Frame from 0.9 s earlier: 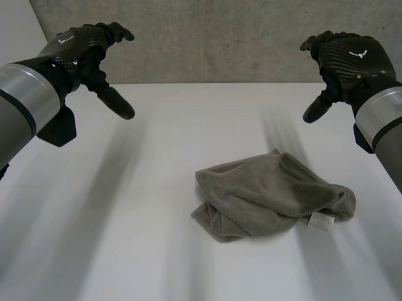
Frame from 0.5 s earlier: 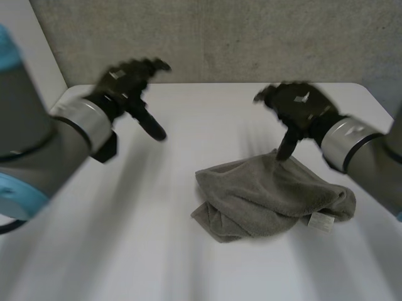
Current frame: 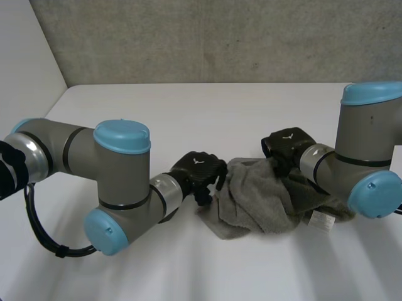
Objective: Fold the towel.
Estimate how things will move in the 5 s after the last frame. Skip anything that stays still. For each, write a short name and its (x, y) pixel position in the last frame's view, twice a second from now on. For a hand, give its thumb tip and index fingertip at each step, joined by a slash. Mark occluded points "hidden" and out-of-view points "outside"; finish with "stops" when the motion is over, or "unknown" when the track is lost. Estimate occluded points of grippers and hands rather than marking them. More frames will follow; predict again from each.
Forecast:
grey towel: (273, 198) (273, 196) (269, 170) (210, 193) (213, 210) (215, 220) (219, 187) (228, 106) (231, 65) (213, 163) (214, 164)
left robot hand: (208, 202)/(219, 188) (234, 212)/(254, 165) (211, 152)/(218, 130) (188, 243)/(202, 213) (179, 248)/(198, 200) (178, 244)/(194, 200) (170, 194)/(178, 174) (138, 92)/(146, 79) (118, 50)/(126, 38) (139, 211)/(151, 182) (136, 206)/(148, 176)
right robot hand: (280, 174)/(268, 157) (295, 187)/(280, 161) (297, 133)/(286, 118) (276, 163)/(259, 147) (278, 190)/(261, 174) (280, 203)/(264, 186) (293, 163)/(280, 147) (319, 79)/(309, 66) (329, 49)/(321, 36) (289, 196)/(274, 176) (297, 204)/(281, 177)

